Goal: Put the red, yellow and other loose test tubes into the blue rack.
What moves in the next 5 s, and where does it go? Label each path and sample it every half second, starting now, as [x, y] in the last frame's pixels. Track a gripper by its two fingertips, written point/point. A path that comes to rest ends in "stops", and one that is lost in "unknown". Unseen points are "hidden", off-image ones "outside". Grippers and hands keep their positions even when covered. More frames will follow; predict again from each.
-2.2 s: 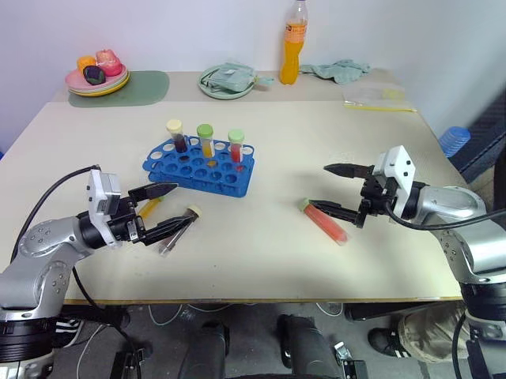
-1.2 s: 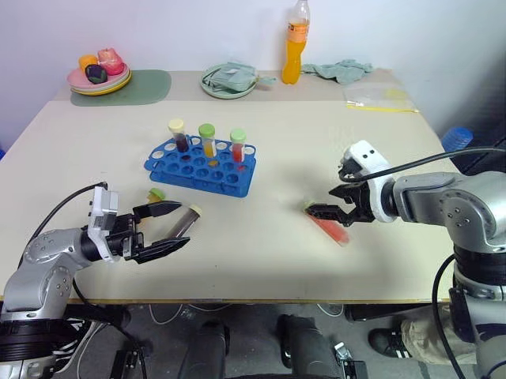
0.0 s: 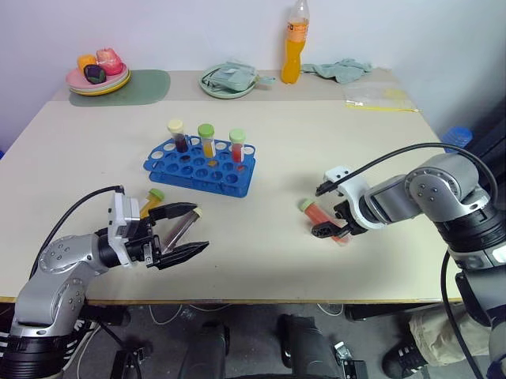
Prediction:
red test tube with green cap: [323, 221] [312, 206] [248, 160] [218, 149] [217, 159] [218, 163] [224, 171] stops
yellow test tube with green cap: [142, 212] [140, 213] [138, 214] [134, 216] [134, 216] [134, 216] [134, 216] [135, 215] [136, 215] [133, 210] [127, 184]
left gripper: [198, 205]/[210, 242] [198, 202]/[212, 238] [191, 195]/[207, 229] [174, 186]/[194, 217] [170, 183]/[190, 214] [171, 178]/[193, 210] [168, 184]/[189, 215] [136, 198]/[159, 222] [106, 198]/[129, 213] [118, 198]/[136, 210] [118, 177]/[135, 185]
right gripper: [334, 209]/[311, 231] [317, 200]/[304, 212] [254, 160]/[240, 172] [225, 150]/[209, 158] [224, 158]/[208, 165] [225, 154]/[205, 166] [249, 156]/[224, 176] [274, 172]/[260, 203] [271, 184]/[267, 227] [268, 183]/[262, 225] [270, 178]/[261, 220]

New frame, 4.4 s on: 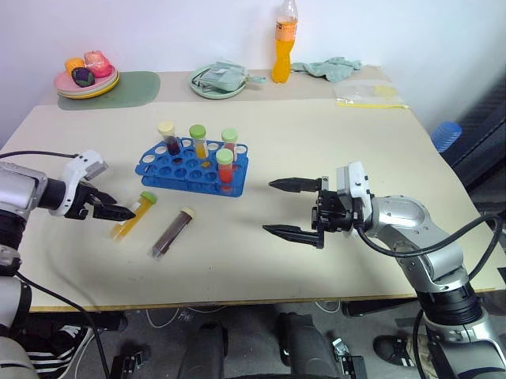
yellow test tube with green cap: [134, 216] [128, 189] [123, 163] [154, 132] [190, 143] [201, 146] [200, 153] [199, 160] [198, 164] stops
left gripper: [118, 202]/[136, 216] [118, 181]/[135, 190] [119, 159]/[134, 165] [144, 128]/[164, 131] [182, 141]/[199, 142] [192, 142]/[211, 145] [190, 143]/[212, 152] [187, 145]/[213, 159] [177, 156]/[206, 172] [175, 205]/[199, 217] [171, 217]/[191, 231]
right gripper: [268, 184]/[262, 227] [270, 179]/[261, 221] [272, 174]/[261, 215] [272, 166]/[261, 205] [275, 161]/[262, 200] [280, 163]/[265, 201] [283, 163]/[268, 200] [285, 163]/[270, 200] [285, 162]/[270, 199] [281, 161]/[267, 198] [277, 162]/[263, 199]

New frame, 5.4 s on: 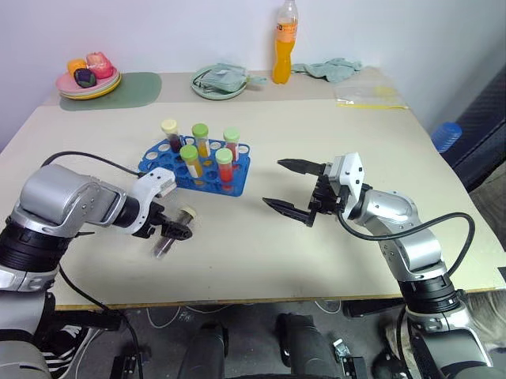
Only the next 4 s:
yellow test tube with green cap: [193, 165] [197, 163] [200, 163] [203, 163] stops
dark brown test tube with cream cap: [174, 232] [176, 230] [145, 166] [136, 122] [168, 142] [173, 142] [168, 146] [172, 143] [172, 148]
left gripper: [171, 222]/[192, 235] [169, 229]/[183, 235] [141, 171]/[153, 174] [130, 126]/[148, 126] [161, 143]/[177, 144] [168, 144]/[183, 145] [161, 148]/[178, 149] [166, 144]/[182, 147] [168, 150]/[183, 152]
right gripper: [277, 162]/[263, 198] [277, 162]/[263, 199] [284, 160]/[270, 197] [277, 155]/[263, 192] [284, 155]/[267, 190] stops

